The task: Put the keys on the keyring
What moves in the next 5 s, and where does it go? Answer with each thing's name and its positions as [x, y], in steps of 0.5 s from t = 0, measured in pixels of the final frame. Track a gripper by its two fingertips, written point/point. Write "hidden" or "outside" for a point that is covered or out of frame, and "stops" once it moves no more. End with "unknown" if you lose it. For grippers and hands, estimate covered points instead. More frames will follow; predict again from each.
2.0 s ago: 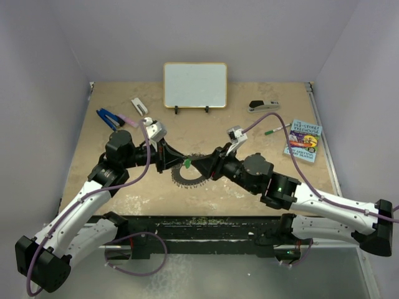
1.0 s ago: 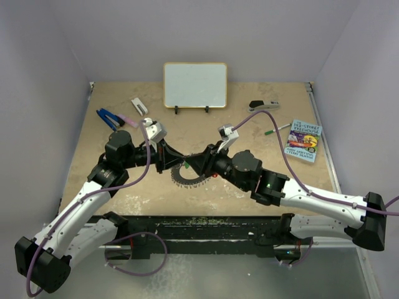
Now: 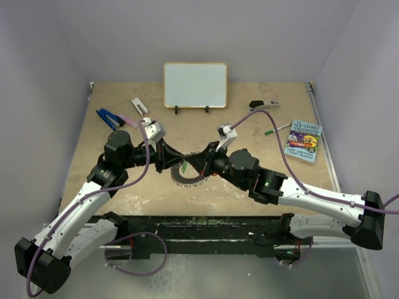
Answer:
robot's right gripper: [187, 157]/[187, 157] [190, 157]/[190, 157] [188, 157]/[188, 157] [187, 159]/[187, 159] [185, 160]/[186, 160] [197, 159]/[201, 159] [191, 160]/[196, 156] [187, 156]/[193, 151] [184, 157]/[189, 152] stops

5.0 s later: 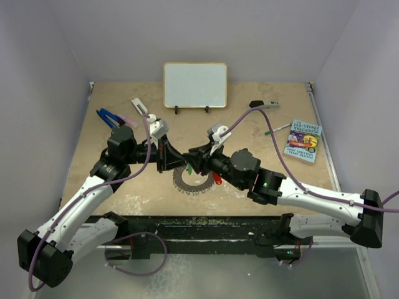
large metal keyring disc: [193, 176] [193, 176] [193, 176] [194, 177] [195, 179] [195, 180] [201, 179] [210, 176] [208, 166] [205, 157] [197, 159]
key with red tag: [217, 179] [217, 178] [217, 177] [218, 178] [218, 179] [219, 180] [224, 184] [229, 188] [224, 180] [219, 172] [211, 172]
robot's left gripper: [190, 161]/[190, 161] [189, 161]/[190, 162] [189, 159]/[189, 160] [189, 160]/[189, 160] [190, 161]/[190, 161] [190, 161]/[191, 161] [190, 157]/[190, 159] [186, 149]/[187, 150] [190, 164]/[191, 165] [199, 162]/[200, 163] [200, 155]/[201, 155]
robot's right gripper: [183, 154]/[188, 150] [183, 154]/[185, 151] [182, 151]/[183, 150] [183, 153]/[183, 153] [184, 153]/[184, 153] [185, 154]/[185, 154] [192, 156]/[192, 156] [204, 157]/[204, 157] [209, 151]/[209, 151] [209, 145]/[209, 145] [204, 146]/[204, 146]

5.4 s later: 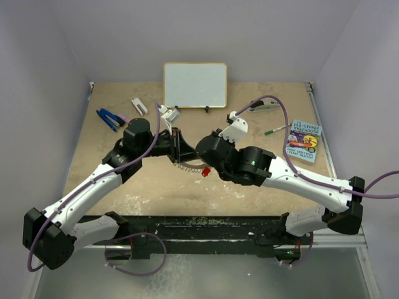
large metal keyring disc: [192, 161] [191, 164] [197, 163] [201, 162] [202, 163] [201, 163] [201, 164] [203, 164] [197, 161] [194, 161] [193, 175]
key with green tag: hidden [199, 163] hidden hidden hidden [199, 159] [199, 159] [198, 159] [195, 160] [191, 163] [191, 169]
key with red tag: [206, 171] [207, 174] hidden hidden hidden [212, 176] [211, 180] [213, 181] [207, 180] [202, 181] [214, 186]
robot's left gripper: [200, 154]/[201, 154] [197, 146]/[198, 148] [191, 138]/[194, 141] [196, 148]/[199, 151] [197, 150]/[200, 153] [198, 151]/[199, 153] [197, 153]/[197, 153] [195, 154]/[196, 154] stops
robot's right gripper: [203, 146]/[203, 146] [203, 147]/[203, 147] [205, 148]/[205, 148] [205, 146]/[205, 146] [203, 145]/[203, 145] [201, 144]/[201, 144] [202, 146]/[202, 146] [199, 149]/[199, 149] [197, 151]/[197, 151] [193, 154]/[193, 154] [186, 162]/[186, 162]

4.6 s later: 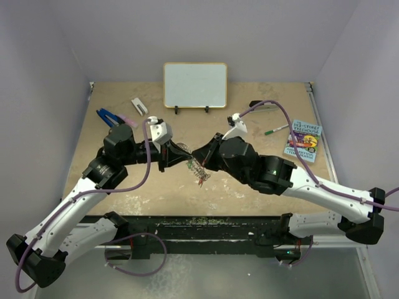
large metal keyring disc: [193, 162] [194, 174] [195, 171] [197, 173] [193, 172] [195, 166] [193, 174] [193, 177] [193, 176] stops
key with green tag: [190, 164] [193, 168] [199, 165] [197, 167] [197, 166] [196, 162] [198, 167] [199, 169] [198, 167] [198, 163] [198, 161]
key with red tag: [201, 182] [215, 184] [217, 177] [212, 185] [211, 180] [214, 176] [215, 180] [216, 181] [216, 179] [216, 175] [218, 172]
robot's left gripper: [192, 155]/[192, 155] [193, 150]/[193, 150] [192, 148]/[193, 154] [192, 146]/[197, 162] [191, 145]/[198, 162] [194, 151]/[196, 160] [196, 159]/[197, 162] [197, 163]/[197, 164] [196, 161]/[196, 162] [195, 157]/[195, 157] [194, 154]/[194, 155]
robot's right gripper: [192, 154]/[192, 154] [184, 169]/[184, 169] [196, 156]/[196, 156] [198, 155]/[198, 155] [197, 153]/[197, 153] [196, 152]/[196, 152] [195, 155]/[195, 155] [195, 157]/[195, 157] [192, 152]/[196, 153] [197, 147]/[204, 148] [192, 143]/[199, 144]

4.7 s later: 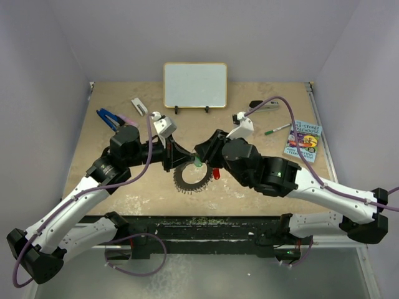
large metal keyring disc: [193, 174] [195, 174] [196, 174] [193, 173] [188, 173] [185, 174] [188, 173] [198, 178] [198, 169] [198, 166] [199, 161]
key with green tag: [198, 162] [198, 161] [198, 160] [197, 161] [195, 164] [193, 168] [192, 170] [195, 175] [200, 165] [198, 161] [194, 159]
key with red tag: [216, 174] [219, 172] [220, 169] [217, 169] [212, 173] [208, 177] [206, 182] [214, 190] [217, 177] [211, 179] [212, 179]
robot's left gripper: [194, 155]/[194, 156] [194, 154]/[194, 154] [194, 152]/[194, 152] [193, 154]/[194, 155] [193, 158]/[193, 158] [191, 162]/[191, 164] [190, 159]/[190, 164] [186, 141]/[187, 158] [194, 160]/[196, 173] [194, 159]/[197, 172] [194, 153]/[198, 165]
robot's right gripper: [196, 146]/[203, 147] [191, 142]/[197, 143] [191, 142]/[195, 143] [193, 146]/[193, 146] [193, 153]/[193, 153] [191, 159]/[191, 159] [189, 162]/[189, 162] [203, 164]/[203, 164] [204, 156]/[204, 156] [200, 150]/[200, 150] [195, 152]/[195, 152]

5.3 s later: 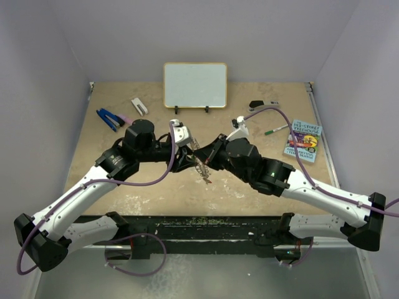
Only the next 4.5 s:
key with red tag: [208, 181] [207, 185] [206, 181] [205, 179] [202, 189] [202, 189] [202, 188] [201, 188] [197, 189] [200, 188]
robot's left gripper: [194, 153]/[197, 163] [196, 156]/[197, 160] [196, 157]/[196, 158] [193, 154]/[193, 155] [191, 152]/[192, 153] [191, 152]/[191, 153] [194, 152]/[194, 152] stops
robot's right gripper: [195, 152]/[195, 152] [196, 151]/[196, 151] [197, 151]/[197, 151] [197, 149]/[197, 149] [202, 154]/[202, 154] [204, 150]/[208, 150] [196, 155]/[200, 152] [199, 152]/[202, 149] [196, 151]/[200, 148] [195, 154]/[198, 151]

